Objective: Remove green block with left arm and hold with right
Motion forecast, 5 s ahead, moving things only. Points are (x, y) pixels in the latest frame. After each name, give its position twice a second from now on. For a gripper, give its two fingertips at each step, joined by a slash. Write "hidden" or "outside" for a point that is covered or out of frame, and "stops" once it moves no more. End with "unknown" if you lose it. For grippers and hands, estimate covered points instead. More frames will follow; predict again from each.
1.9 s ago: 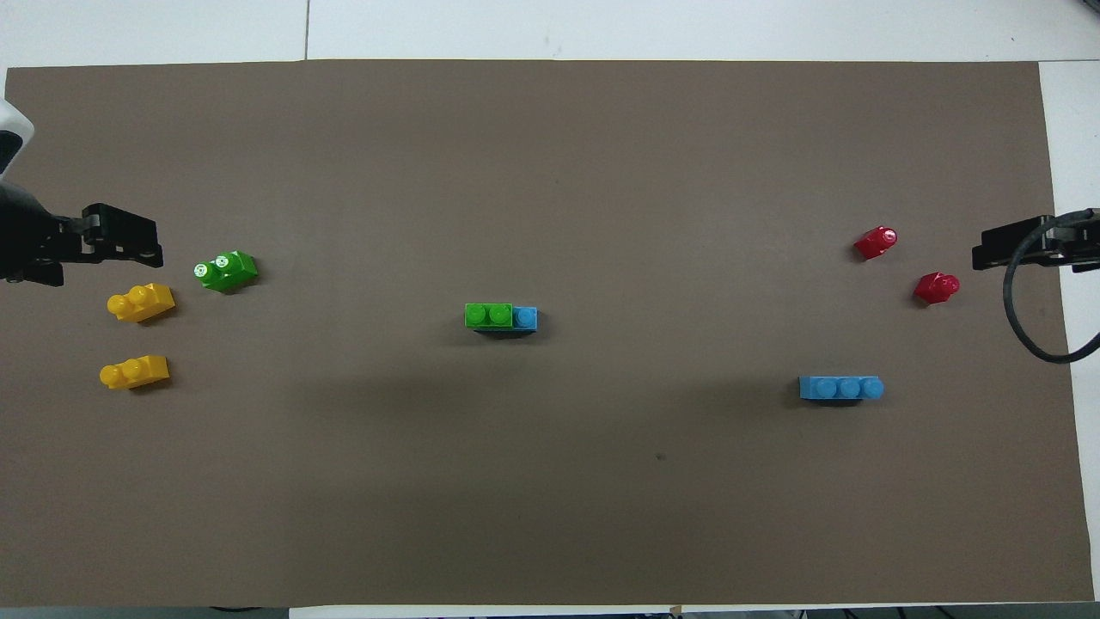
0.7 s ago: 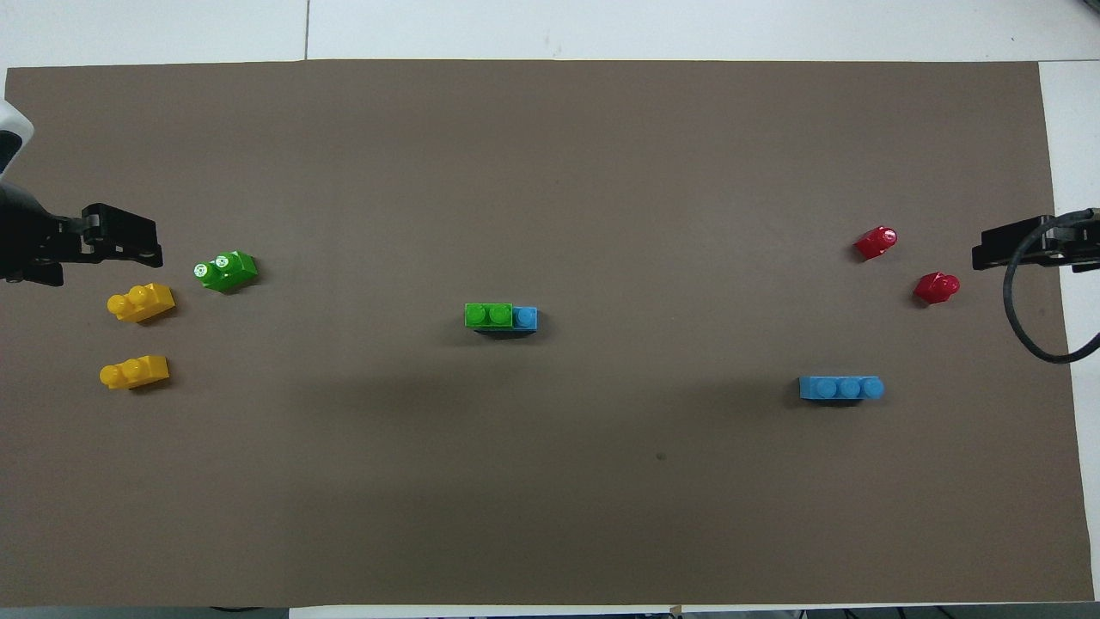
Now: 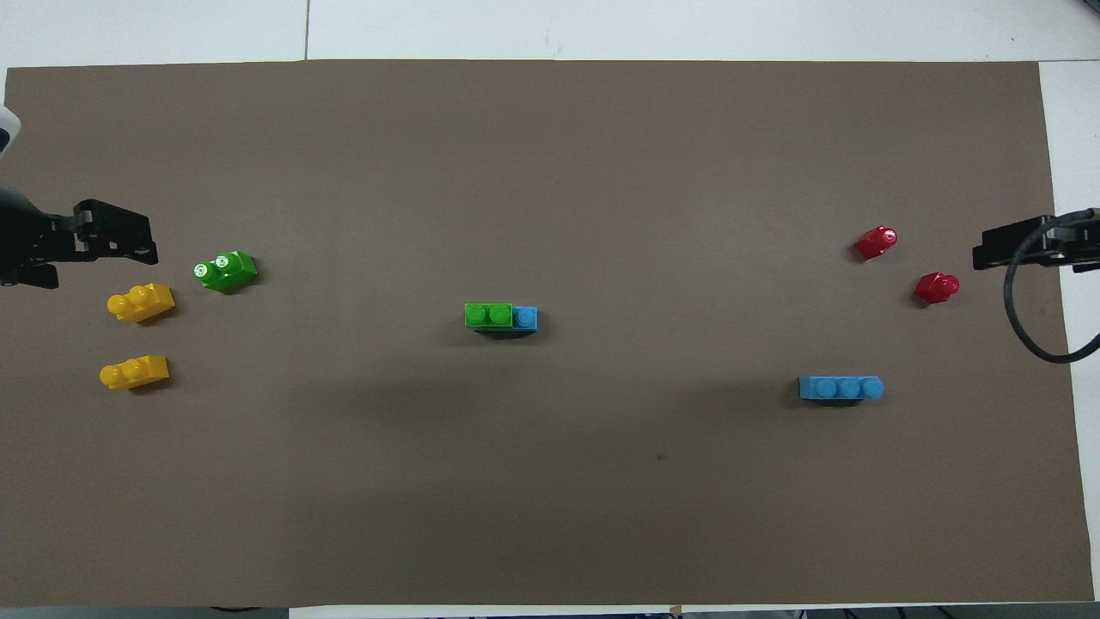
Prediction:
robot's left gripper: (145, 253)/(52, 277) (161, 261)/(72, 288) (209, 280)/(131, 323) (229, 301)/(158, 354) (299, 296)/(249, 367) (396, 281)/(376, 352) (432, 281)/(422, 349) (440, 273)/(442, 340) (467, 259)/(471, 323) (469, 270)/(472, 333) (473, 280)/(478, 342)
robot's right gripper: (1074, 260)/(980, 258) (1063, 264)/(970, 255) (929, 304)/(872, 235) (780, 325)/(752, 250) (672, 312)/(664, 238) (599, 319)/(595, 248) (578, 342)/(576, 274) (560, 341)/(561, 276) (542, 340)/(545, 278) (533, 341)/(535, 279) (525, 347)/(527, 287)

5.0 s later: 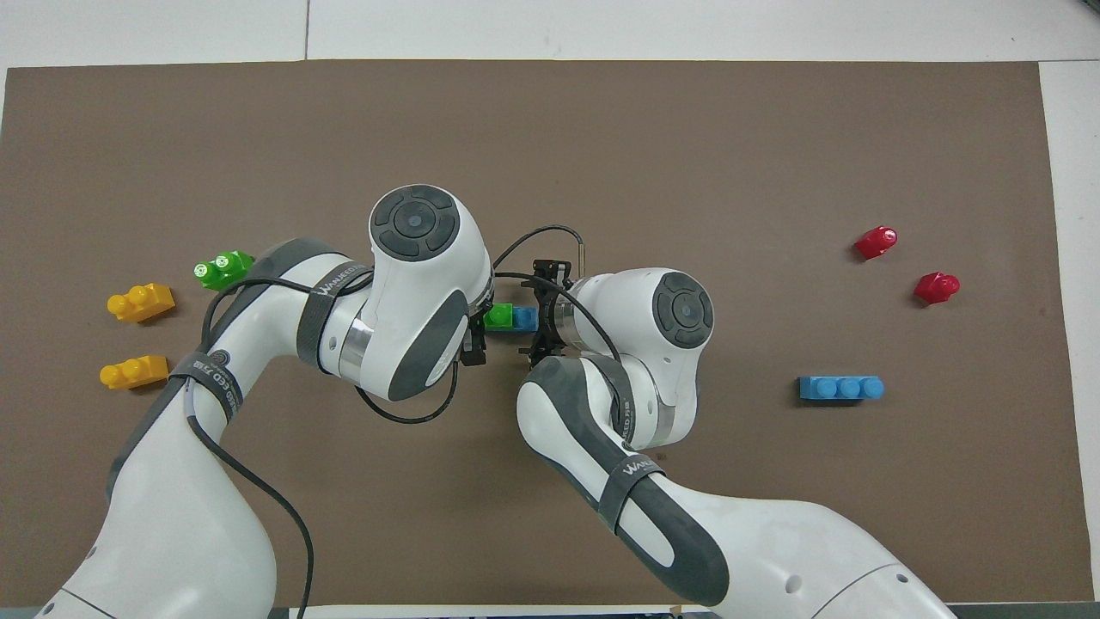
green block: (490, 315) (490, 315) (493, 311) (493, 311) (488, 308) (432, 297) (289, 330) (205, 362) (215, 360) (238, 365) (243, 368)
long blue block: (504, 320) (504, 320) (505, 315) (505, 314) (505, 312) (511, 294) (601, 254) (747, 259) (796, 283) stops
robot's left gripper: (473, 281)/(478, 343) (476, 284)/(482, 345) (477, 280)/(485, 341) (487, 295)/(492, 329) (487, 298)/(490, 321) (430, 285)/(432, 312) (284, 317)/(272, 343) (212, 344)/(187, 359) (234, 347)/(210, 353) (249, 353)/(225, 358) (260, 357)/(225, 365)
robot's right gripper: (525, 347)/(527, 287) (524, 338)/(525, 297) (524, 325)/(524, 303) (524, 325)/(524, 303) (523, 323)/(523, 301) (522, 306)/(523, 283) (623, 258)/(620, 235) (765, 268)/(762, 246) (814, 296)/(812, 275) stops

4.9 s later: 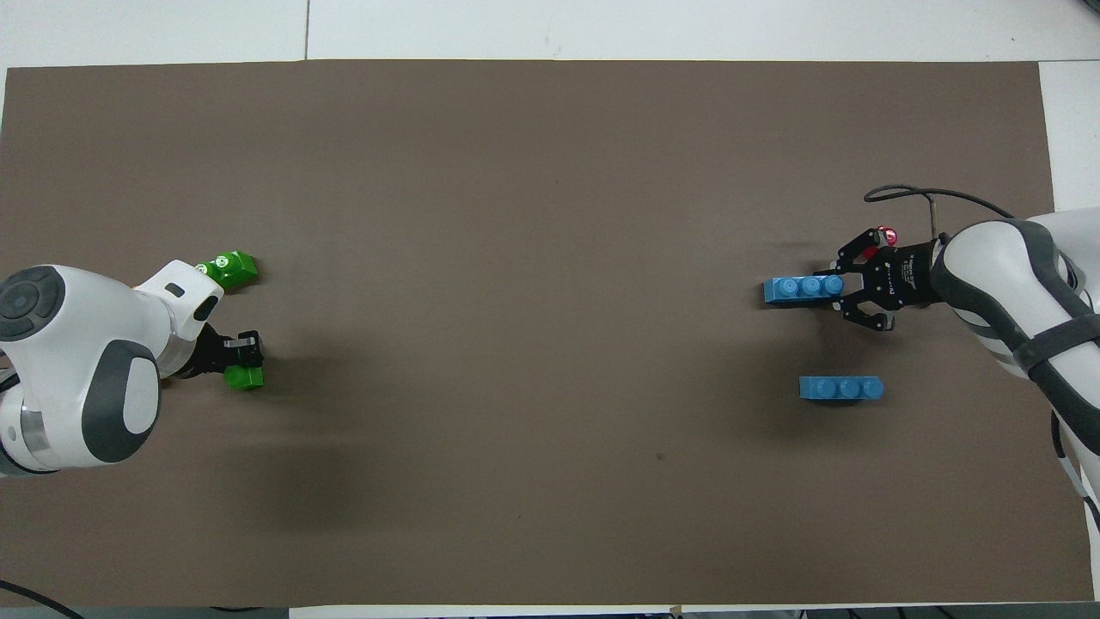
robot's left gripper: (256, 357)/(229, 364) (264, 346)/(203, 360) (222, 327)/(151, 343) (192, 312)/(113, 328) (185, 311)/(105, 327) (171, 324)/(85, 340) (159, 302)/(71, 318) (148, 293)/(58, 308) (146, 289)/(55, 304) (140, 279)/(48, 294) (132, 273)/(39, 289)
robot's right gripper: (818, 300)/(815, 276) (831, 306)/(826, 246) (875, 284)/(863, 213) (931, 258)/(900, 183) (1030, 235)/(958, 184) (1088, 248)/(993, 230) outside/(1004, 242) outside/(1005, 249) stops

